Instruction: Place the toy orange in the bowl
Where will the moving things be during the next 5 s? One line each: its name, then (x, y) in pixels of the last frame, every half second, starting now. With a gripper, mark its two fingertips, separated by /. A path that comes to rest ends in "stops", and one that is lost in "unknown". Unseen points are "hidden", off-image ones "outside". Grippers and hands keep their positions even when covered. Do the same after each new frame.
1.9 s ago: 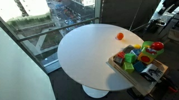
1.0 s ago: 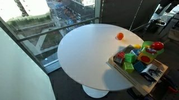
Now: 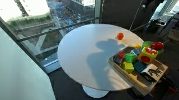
gripper: (153, 11)/(143, 12) (144, 15)/(135, 16) (136, 20)/(127, 21) (133, 24)/(123, 25) (133, 26)/(124, 28) (133, 28)/(124, 30) (133, 28)/(124, 30) (130, 29)/(121, 31) (127, 31)/(119, 33) (125, 32)/(117, 34) (124, 33)/(117, 34)

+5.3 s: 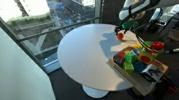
toy orange: (120, 36) (120, 36) (121, 36) (122, 33) (126, 31) (134, 32) (142, 33) (147, 35) (151, 39) (154, 43) (155, 45)
gripper: (124, 34)/(117, 35) (125, 34)/(117, 35) (124, 35)/(118, 36) (125, 33)/(119, 34) (130, 30)/(123, 31) (135, 31)/(128, 33) (142, 32)/(135, 35) (152, 32)/(145, 36) (155, 36)/(150, 41) (157, 40)/(153, 45) (156, 42)/(153, 48)

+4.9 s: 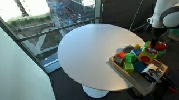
toy orange: (155, 45) (153, 45) (150, 46) stops
gripper: (156, 42)/(153, 47) (154, 42)/(151, 47) (153, 40)/(149, 47) (151, 40)/(147, 46) (152, 39)/(148, 44) (155, 38)/(150, 43) (156, 38)/(152, 43) (152, 40)/(149, 45) (148, 41)/(146, 46) (149, 38)/(150, 44) (154, 35)/(156, 41)

